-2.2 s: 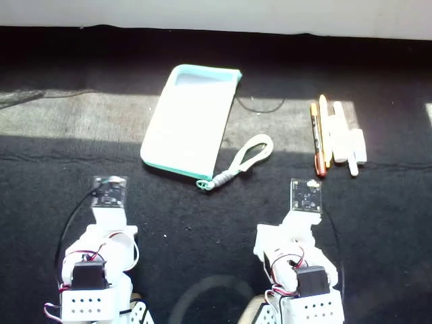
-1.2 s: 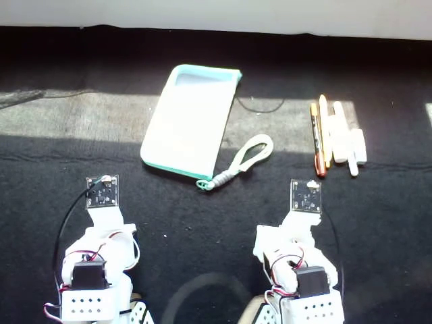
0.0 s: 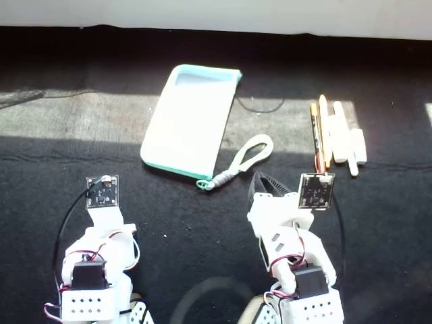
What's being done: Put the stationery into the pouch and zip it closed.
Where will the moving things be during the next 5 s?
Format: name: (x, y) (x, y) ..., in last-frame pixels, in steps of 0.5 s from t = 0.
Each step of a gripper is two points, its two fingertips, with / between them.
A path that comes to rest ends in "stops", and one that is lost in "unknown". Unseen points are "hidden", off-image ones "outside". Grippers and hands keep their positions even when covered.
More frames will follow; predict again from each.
right gripper: (256, 173)/(260, 172) (247, 169)/(251, 168) (242, 164)/(246, 162) (237, 158)/(242, 156) (225, 182)/(230, 177) (221, 188)/(234, 176) (215, 182)/(231, 166) (215, 179)/(230, 160) (220, 183)/(234, 163) (220, 186)/(234, 167) (221, 191)/(232, 171)

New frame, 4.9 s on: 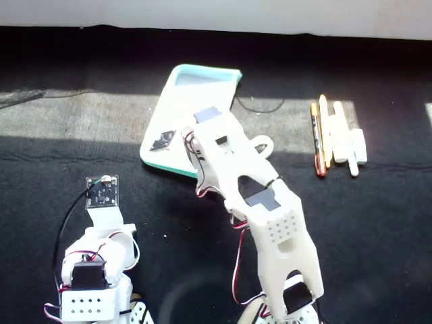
mint green zipper pouch: (191, 122) (191, 122) (191, 122) (191, 122) (191, 121) (190, 121) (190, 121) (191, 122) (192, 127) (194, 134) (197, 136)
right gripper: (222, 190)/(234, 170) (217, 197)/(228, 175) (211, 204)/(222, 181) (207, 208)/(218, 184) (207, 201)/(220, 178) (207, 197)/(221, 176) (210, 202)/(222, 185) (219, 199)/(224, 192) (226, 197)/(231, 192) (230, 197)/(236, 192) (232, 193)/(238, 187)

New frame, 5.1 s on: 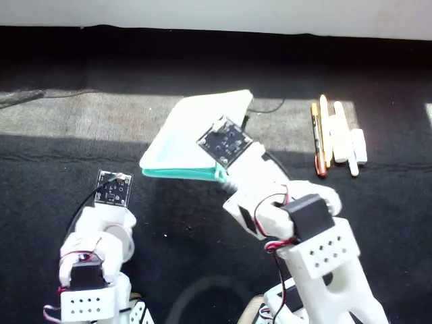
mint green zipper pouch: (197, 136) (209, 158) (221, 179) (222, 179) (214, 161) (216, 142) (226, 147) (215, 169) (205, 178) stops
left gripper: (119, 236)/(115, 235) (104, 198)/(97, 199) (89, 161)/(80, 162) (126, 130)/(113, 130) (168, 138)/(149, 135) (183, 167)/(159, 161) (159, 152)/(125, 148) (147, 125)/(108, 120) (163, 127)/(125, 115) (179, 129)/(142, 116) (185, 127)/(157, 120)
right gripper: (232, 192)/(238, 186) (244, 169)/(251, 163) (256, 146)/(264, 140) (259, 136)/(267, 131) (243, 118)/(252, 113) (236, 111)/(247, 107) (243, 135)/(255, 131) (230, 163)/(241, 157) (219, 172)/(229, 165) stops

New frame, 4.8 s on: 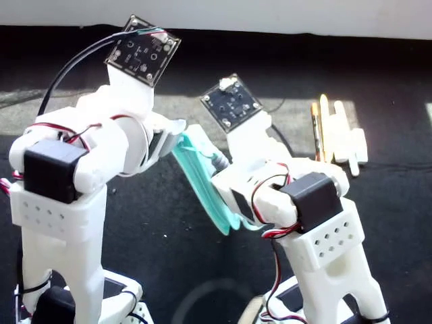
left gripper: (186, 124)/(152, 116) (182, 131)/(164, 125) (178, 137)/(173, 132) (176, 139)/(170, 136) (178, 145)/(169, 139) (183, 153)/(167, 142) (187, 161)/(166, 145) (187, 148)/(172, 143) (189, 143)/(172, 139) (190, 136)/(173, 133) (190, 128)/(174, 126)

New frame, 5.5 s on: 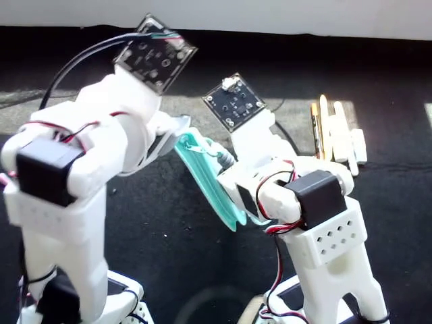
mint green zipper pouch: (210, 178) (210, 179) (210, 180) (211, 180) (211, 180) (211, 178) (211, 175) (210, 168) (203, 152) (207, 167) (204, 170)
left gripper: (190, 119)/(175, 120) (189, 127)/(178, 125) (187, 134)/(180, 131) (187, 141)/(181, 138) (188, 143)/(178, 139) (189, 141)/(184, 137) (193, 139)/(188, 136) (185, 137)/(181, 134) (165, 136)/(161, 133) (161, 157)/(157, 154) (161, 158)/(157, 155)
right gripper: (225, 169)/(235, 161) (225, 169)/(235, 161) (225, 169)/(235, 161) (225, 169)/(235, 161) (225, 169)/(235, 161) (225, 171)/(235, 163) (229, 182)/(239, 175) (246, 193)/(256, 186) (281, 178)/(292, 173) (281, 167)/(293, 163) (284, 185)/(296, 180)

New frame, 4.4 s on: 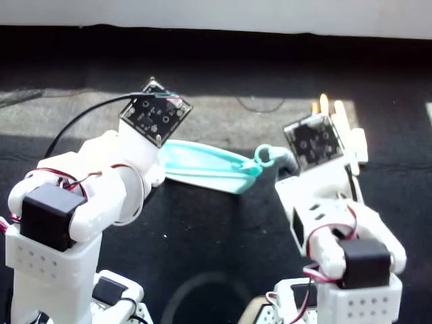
mint green zipper pouch: (207, 167) (205, 169) (204, 172) (204, 174) (207, 174) (198, 182) (197, 185) stops
right gripper: (281, 163)/(292, 159) (283, 184)/(296, 178) (286, 192)/(297, 186) (288, 200)/(298, 195) (298, 205)/(307, 199) (286, 205)/(325, 196) (292, 177)/(327, 171) (298, 149)/(327, 147) (300, 134)/(324, 132) (299, 132)/(321, 127) (306, 134)/(326, 132)

